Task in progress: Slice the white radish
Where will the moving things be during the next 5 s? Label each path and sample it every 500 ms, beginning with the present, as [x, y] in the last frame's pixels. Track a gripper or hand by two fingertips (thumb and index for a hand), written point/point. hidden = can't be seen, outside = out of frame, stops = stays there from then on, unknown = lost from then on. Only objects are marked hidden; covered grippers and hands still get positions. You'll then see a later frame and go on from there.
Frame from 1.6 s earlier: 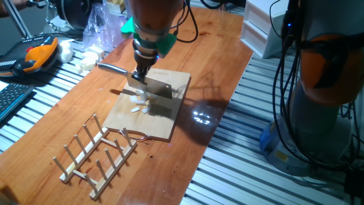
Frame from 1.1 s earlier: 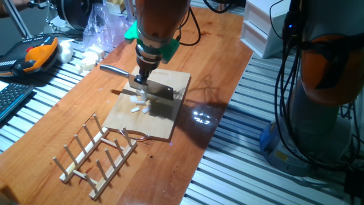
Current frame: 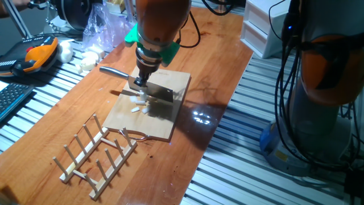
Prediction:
steel cleaver: [142, 87] [139, 82] [131, 79] [120, 80] [115, 78] [113, 70] [110, 70] [109, 74] [108, 88] [107, 99] [107, 100]
white radish slice: [143, 89] [139, 85] [132, 81] [120, 82] [115, 81] [114, 74] [108, 87] [101, 107] stops
human hand: outside outside outside outside outside [68, 69]/[79, 74] [66, 78]/[74, 86] [13, 90]/[17, 97] outside outside outside
gripper: [141, 85]/[142, 84] [138, 80]/[138, 79] [131, 75]/[131, 75] [117, 75]/[117, 75] [113, 71]/[114, 71] [111, 67]/[111, 67] [109, 66]/[109, 66] [105, 67]/[105, 67] [106, 85]/[106, 85] [103, 92]/[104, 92] [103, 93]/[104, 93]

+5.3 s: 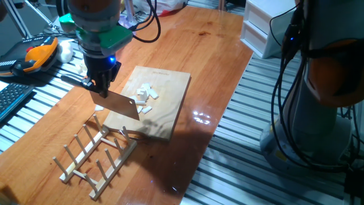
steel cleaver: [107, 100] [108, 99] [108, 99] [106, 103] [102, 113] [100, 124] [103, 131] [104, 134] stops
gripper: [103, 93]/[104, 93] [104, 93]/[104, 93] [104, 94]/[104, 93] [102, 97]/[102, 97] [95, 107]/[95, 107] [93, 118]/[94, 118] [101, 125]/[101, 125] [97, 128]/[103, 122] [97, 110]/[105, 101] [107, 85]/[108, 84] [117, 73]/[117, 73]

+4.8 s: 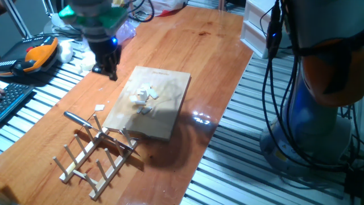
human hand: [1, 89]/[5, 93] [3, 85]/[7, 91] [5, 80]/[10, 89] outside outside outside outside outside outside outside outside

